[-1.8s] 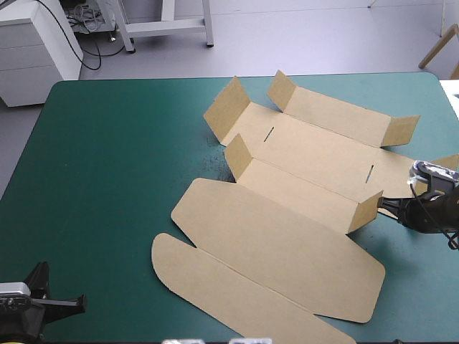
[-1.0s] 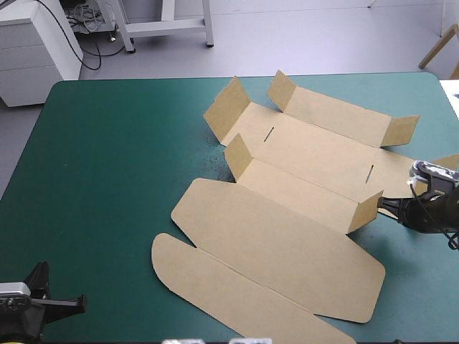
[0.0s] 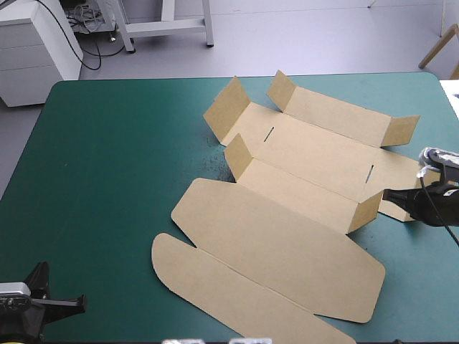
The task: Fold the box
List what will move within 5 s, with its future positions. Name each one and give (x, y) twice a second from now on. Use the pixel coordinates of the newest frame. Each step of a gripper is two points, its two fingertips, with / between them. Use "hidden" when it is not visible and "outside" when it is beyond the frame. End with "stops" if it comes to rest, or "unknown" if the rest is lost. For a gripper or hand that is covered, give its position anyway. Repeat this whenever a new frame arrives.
brown cardboard box: (298, 211) (298, 211) (298, 211) (298, 211) (298, 211) (298, 211) (298, 211) (298, 211) (298, 211) (272, 213) (252, 211)
right gripper: (408, 205)/(411, 200) (417, 203)/(423, 196) (406, 201)/(423, 189) (391, 196)/(420, 190) (380, 194)/(414, 192) (365, 188)/(404, 197) (351, 204)/(389, 223) (347, 212)/(376, 230) (355, 216)/(365, 221) (335, 200)/(340, 202) (298, 173)/(302, 172)

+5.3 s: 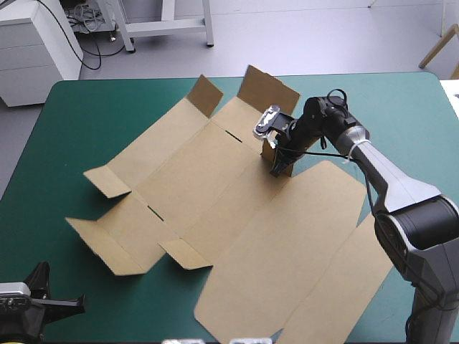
brown cardboard box: (241, 209) (248, 214) (233, 221) stops
left gripper: (40, 263)/(47, 262) (40, 263)/(47, 262) (40, 263)/(47, 262) (40, 263)/(47, 262) (34, 263)/(53, 261) (21, 261)/(63, 257) (12, 213)/(57, 210) (21, 155)/(59, 155) (44, 162)/(71, 179) (80, 175)/(60, 188) (93, 204)/(68, 213)
right gripper: (276, 158)/(280, 154) (260, 151)/(261, 146) (237, 158)/(237, 153) (232, 156)/(235, 143) (248, 114)/(264, 104) (314, 140)/(335, 129) (347, 192)/(366, 184) (361, 224)/(373, 219) (367, 233)/(375, 231) (369, 236)/(376, 234) (369, 237)/(376, 235)

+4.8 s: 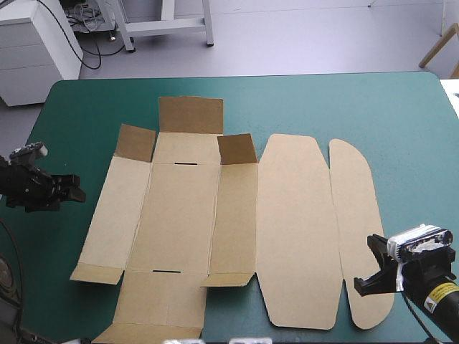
brown cardboard box: (233, 221) (234, 221) (239, 221) (246, 220) (253, 219) (247, 215) (238, 209) (236, 210) (241, 218) (246, 224) (251, 228)
left gripper: (85, 198)/(60, 208) (113, 216)/(88, 224) (132, 224)/(109, 229) (147, 224)/(127, 228) (162, 224)/(144, 226) (154, 210)/(140, 213) (143, 193)/(132, 198) (149, 173)/(142, 178) (179, 146)/(176, 154) (203, 128)/(203, 137) (211, 133)/(211, 141)
right gripper: (369, 236)/(376, 234) (369, 238)/(375, 236) (368, 239)/(375, 237) (367, 239)/(374, 237) (367, 240)/(373, 238) (366, 240)/(372, 238) (365, 240)/(372, 237) (365, 239)/(371, 237) (364, 238)/(371, 236) (362, 239)/(372, 235) (355, 242)/(379, 232)

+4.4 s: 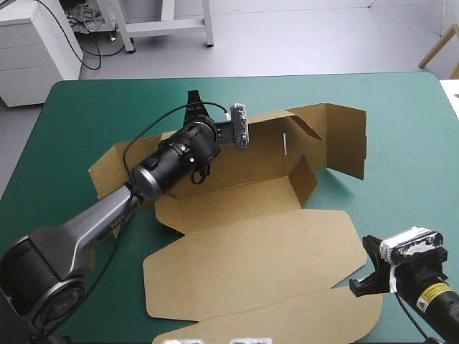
brown cardboard box: (245, 224) (250, 227) (254, 230) (258, 233) (259, 233) (261, 234) (262, 234) (262, 234) (258, 235) (254, 235) (252, 234)
left gripper: (201, 127)/(201, 135) (209, 131)/(209, 140) (217, 136)/(217, 145) (225, 140)/(225, 149) (226, 140)/(226, 149) (227, 140)/(227, 148) (228, 139)/(228, 148) (229, 139)/(229, 148) (230, 140)/(230, 148) (228, 139)/(228, 147) (226, 138)/(226, 147)
right gripper: (364, 238)/(371, 236) (356, 241)/(377, 233) (349, 244)/(384, 230) (342, 246)/(390, 226) (341, 203)/(371, 181) (340, 159)/(352, 136) (339, 117)/(335, 92) (350, 128)/(349, 106) (355, 147)/(352, 124) (359, 150)/(357, 127) (361, 152)/(360, 129)

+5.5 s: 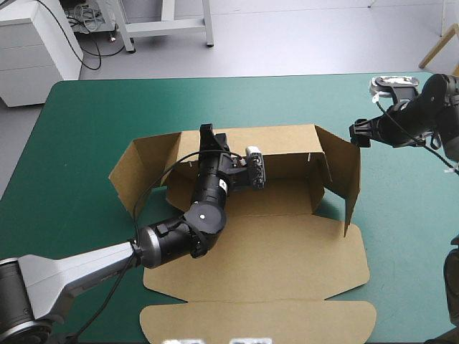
brown cardboard box: (249, 231) (249, 231) (248, 231) (248, 230) (247, 230) (235, 229) (236, 230) (239, 229) (245, 210) (245, 205) (245, 205)
left gripper: (221, 135)/(222, 144) (222, 133)/(222, 142) (221, 133)/(222, 142) (221, 133)/(221, 141) (220, 133)/(221, 141) (214, 130)/(214, 139) (221, 128)/(222, 143) (218, 118)/(222, 153) (215, 129)/(224, 163) (174, 131)/(192, 188) (99, 130)/(89, 150)
right gripper: (360, 146)/(359, 123) (357, 162)/(356, 137) (334, 171)/(345, 150) (310, 180)/(334, 163) (286, 188)/(323, 176) (299, 174)/(316, 169) (301, 171)/(311, 168) (301, 169)/(309, 166) (301, 142)/(309, 139) (303, 136)/(311, 134) (303, 136)/(311, 134)

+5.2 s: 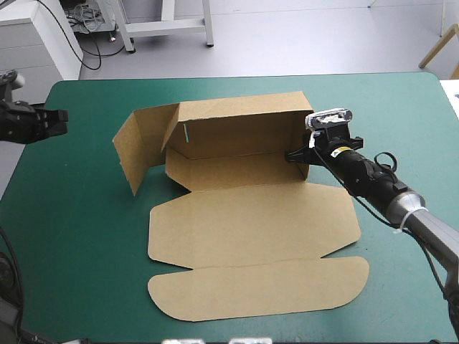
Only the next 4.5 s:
brown cardboard box: (245, 205) (244, 208) (236, 215) (252, 239) (255, 236) stops
left gripper: (67, 129)/(44, 133) (62, 169)/(34, 174) (59, 171)/(32, 177) (57, 170)/(31, 176) stops
right gripper: (303, 136)/(311, 134) (302, 138)/(310, 136) (304, 130)/(312, 129) (313, 160)/(321, 159) (304, 154)/(313, 153) (295, 158)/(321, 154) (305, 140)/(317, 125) (314, 123)/(313, 97) (300, 152)/(298, 129) (283, 171)/(283, 150)

